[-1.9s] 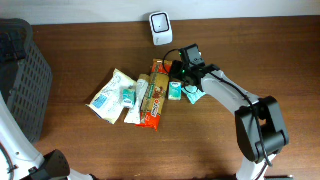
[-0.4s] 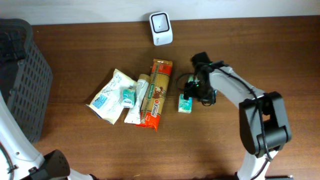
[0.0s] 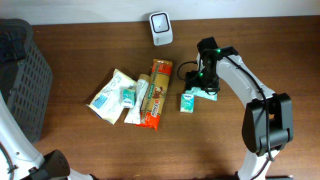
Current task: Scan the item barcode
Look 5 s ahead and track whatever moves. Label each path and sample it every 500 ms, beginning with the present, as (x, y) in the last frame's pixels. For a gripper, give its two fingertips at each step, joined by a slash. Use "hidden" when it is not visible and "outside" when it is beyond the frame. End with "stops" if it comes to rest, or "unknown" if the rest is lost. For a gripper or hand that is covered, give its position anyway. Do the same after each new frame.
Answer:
teal wipes packet: (202, 89) (202, 89) (202, 89) (202, 89) (202, 89) (200, 89) (197, 90) (196, 87) (187, 62) (175, 29) (169, 18)
small teal tissue pack: (187, 103) (187, 103) (187, 103) (183, 105) (179, 106) (177, 107) (177, 108) stops
robot's left gripper: outside/(17, 42) outside/(17, 42) outside/(17, 42) outside/(17, 42) outside/(17, 42) outside/(17, 42) outside/(17, 42) outside/(17, 42) outside/(17, 42) outside/(17, 42) outside/(24, 52)
robot's right gripper: (186, 89)/(204, 90) (182, 98)/(197, 98) (188, 101)/(203, 101) (178, 107)/(192, 106) (203, 80)/(220, 84) (201, 86)/(214, 89) (202, 91)/(203, 91) (206, 81)/(207, 81) (203, 82)/(203, 82) (180, 14)/(180, 14) (170, 6)/(170, 6)

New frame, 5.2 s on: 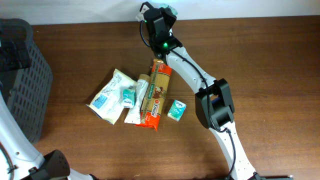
teal wipes packet: (166, 13) (173, 23) (212, 53) (237, 77) (238, 82) stops
small teal tissue pack: (177, 110) (177, 110) (177, 110) (177, 110) (177, 110) (177, 110) (177, 110) (177, 111) (190, 108) (205, 103) (201, 103)
robot's right gripper: (167, 10)/(167, 10) (171, 17)/(171, 17) (234, 48)/(234, 48) (246, 82)/(249, 84) (210, 72)/(227, 77) (161, 110)/(162, 110) (153, 115)/(153, 115) (163, 110)/(163, 110) (177, 113)/(177, 113) (199, 93)/(205, 93) (202, 95)/(203, 95)

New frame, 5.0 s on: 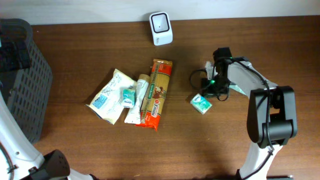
small teal tissue pack: (201, 103) (200, 106) (202, 108) (207, 108) (206, 107) (204, 106) (192, 99) (185, 83) (174, 37) hidden hidden
robot's right gripper: (202, 95)/(203, 95) (192, 92)/(193, 92) (187, 110)/(187, 110) (210, 109)/(210, 109) (212, 95)/(223, 95) (207, 105)/(213, 105) (194, 95)/(194, 95) (192, 74)/(192, 74) (167, 67)/(167, 67) (161, 11)/(162, 11) (162, 18)/(162, 18)

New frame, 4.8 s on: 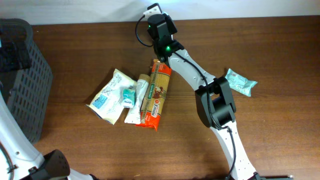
teal wipes packet: (238, 82) (239, 82) (240, 81) (242, 80) (248, 77) stops
small teal tissue pack: hidden hidden hidden (231, 91) (236, 86) hidden hidden hidden hidden hidden (238, 85)
orange spaghetti packet: (155, 94) (155, 94) (155, 94) (155, 94) (155, 94) (161, 94) (172, 94) (183, 94) (187, 95) (187, 98) (187, 100)
robot's right gripper: (162, 17)/(162, 17) (162, 23)/(163, 23) (218, 75)/(218, 75) (237, 88)/(238, 88) (214, 63)/(223, 66) (157, 88)/(174, 93) (153, 90)/(163, 94) (173, 97)/(174, 97) (196, 91)/(199, 90) (179, 84)/(195, 80) (190, 97)/(202, 98)

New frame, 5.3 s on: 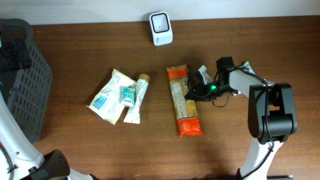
orange spaghetti packet: (184, 101) (198, 100) (190, 101) (187, 102) (184, 98) (176, 78) (174, 46) (174, 28) (175, 25) (182, 48) (221, 74)
robot's right gripper: (186, 98)/(190, 98) (198, 94)/(198, 94) (177, 102)/(193, 96) (181, 95)/(197, 91) (185, 111)/(188, 111) (174, 89)/(174, 89) (176, 60)/(177, 60) (180, 22)/(181, 22) (181, 27)/(181, 27) (185, 50)/(185, 49) (224, 83)/(225, 83)

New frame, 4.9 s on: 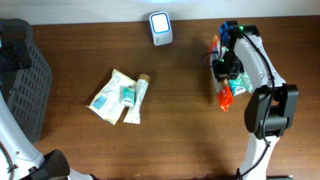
orange spaghetti packet: (220, 73) (227, 78) stops
small teal tissue pack: (128, 97) (128, 97) (136, 96) (145, 95) (153, 93) (177, 87) (198, 80) (198, 81) (197, 84) stops
robot's right gripper: (220, 79)/(221, 79) (204, 76)/(220, 77) (119, 84)/(133, 80) (125, 95)/(134, 94) (146, 91)/(150, 90) (196, 83)/(202, 80) (187, 75)/(195, 75) (189, 71)/(195, 72) (187, 93)/(193, 93) (201, 82)/(207, 81) (196, 90)/(196, 90)

